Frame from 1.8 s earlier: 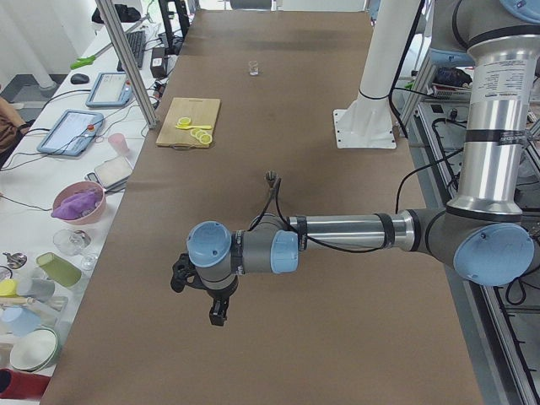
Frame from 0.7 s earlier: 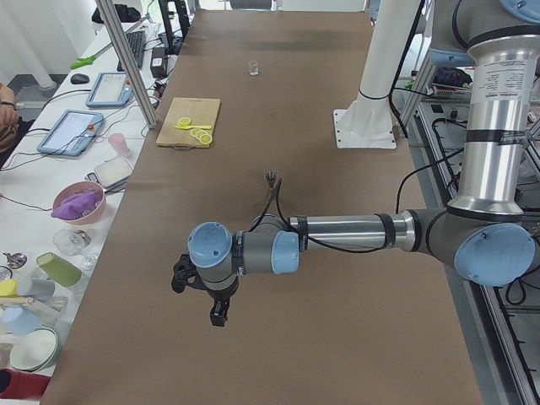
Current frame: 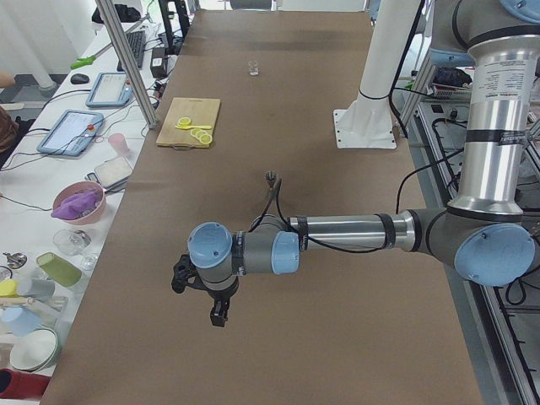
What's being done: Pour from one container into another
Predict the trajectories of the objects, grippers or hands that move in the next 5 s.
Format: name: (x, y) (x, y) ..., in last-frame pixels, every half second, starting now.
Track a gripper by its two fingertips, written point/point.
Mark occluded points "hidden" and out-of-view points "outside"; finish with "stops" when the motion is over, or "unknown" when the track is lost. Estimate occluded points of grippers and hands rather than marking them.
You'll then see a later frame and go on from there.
robot's left gripper: (224, 318)/(232, 285) (224, 317)/(232, 285) (224, 317)/(232, 285) (224, 317)/(232, 285) (224, 317)/(232, 285) (222, 311)/(230, 279) (229, 274)/(236, 243) (247, 226)/(248, 199) (264, 193)/(260, 170) (282, 163)/(275, 144) (288, 157)/(279, 139)

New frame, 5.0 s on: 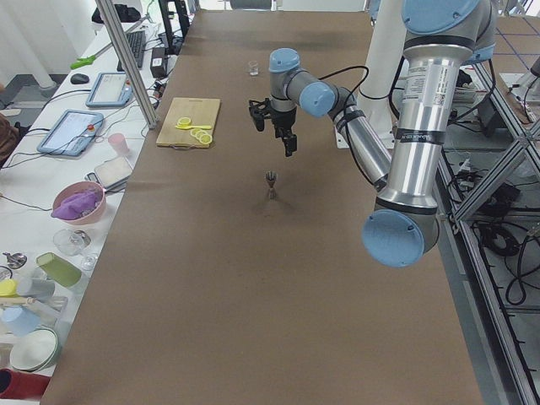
robot's left gripper: (288, 157)/(279, 139) (298, 168)/(289, 150) (307, 182)/(297, 162) (315, 178)/(305, 159) (325, 165)/(317, 145) (321, 155)/(312, 136) (311, 155)/(306, 136) (311, 159)/(310, 140) (303, 174)/(303, 157) (296, 177)/(296, 161) (290, 180)/(291, 163)
robot's right gripper: outside (286, 3)/outside (287, 5)/(285, 1) (286, 10)/(282, 6) (282, 16)/(278, 12) (278, 27)/(272, 23) (281, 40)/(271, 36) (275, 48)/(263, 44) (273, 52)/(260, 48) stops

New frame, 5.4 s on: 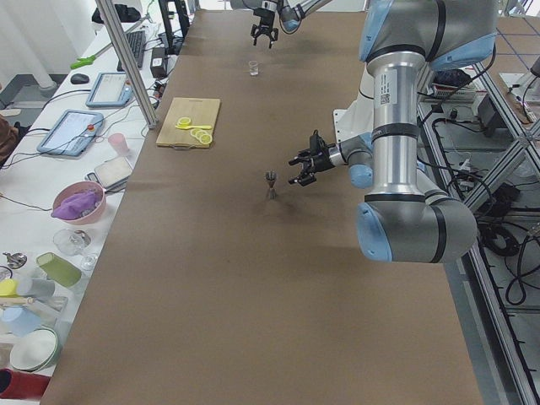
robot's left gripper: (289, 182)/(289, 165) (288, 184)/(289, 167) (288, 187)/(288, 170) (286, 189)/(286, 173) (282, 193)/(281, 176) (277, 191)/(277, 174) (275, 192)/(275, 176) (271, 194)/(271, 178) (269, 192)/(268, 176) (268, 193)/(267, 178) (264, 196)/(263, 181)
robot's right gripper: (271, 53)/(257, 51) (269, 53)/(255, 51) (272, 51)/(257, 49) (268, 55)/(253, 52) (265, 61)/(251, 58) (267, 66)/(252, 64) (264, 69)/(250, 67) (261, 71)/(247, 68) stops

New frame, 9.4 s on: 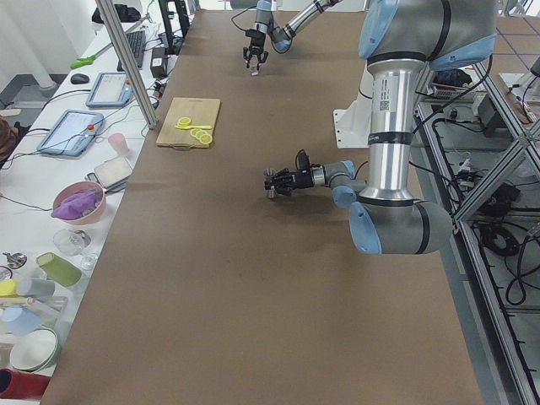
metal jigger: (270, 183) (272, 177) (275, 170) (276, 160) (276, 150) (277, 139) (267, 124) (261, 111) (257, 99) (254, 90) (254, 89)
small clear glass cup: (253, 68) (253, 68) (252, 67) (251, 64) (248, 62) (246, 59) (242, 57) (242, 55) (244, 52) stops
robot's left gripper: (265, 188)/(265, 184) (266, 184)/(266, 180) (270, 175)/(271, 172) (271, 162)/(272, 159) (271, 154)/(273, 151) (273, 145)/(275, 143) (262, 125)/(265, 124) (247, 108)/(250, 107) (248, 100)/(252, 98) (251, 93)/(254, 92) (252, 90)/(256, 89)
robot's right gripper: (259, 75)/(250, 72) (258, 75)/(250, 73) (257, 74)/(249, 72) (256, 72)/(248, 70) (255, 68)/(246, 67) (251, 64)/(242, 63) (247, 64)/(238, 63) (249, 62)/(239, 61) (252, 59)/(242, 57) stops

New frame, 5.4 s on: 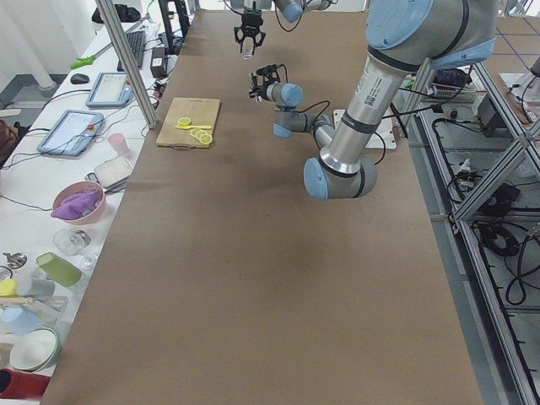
small clear glass cup: (247, 51) (248, 54) (250, 56) (248, 58) (251, 59) (254, 61) stops
robot's right gripper: (257, 60)/(247, 59) (262, 62)/(251, 61) (259, 63)/(248, 62) (256, 66)/(245, 66) (260, 67)/(249, 67) stops

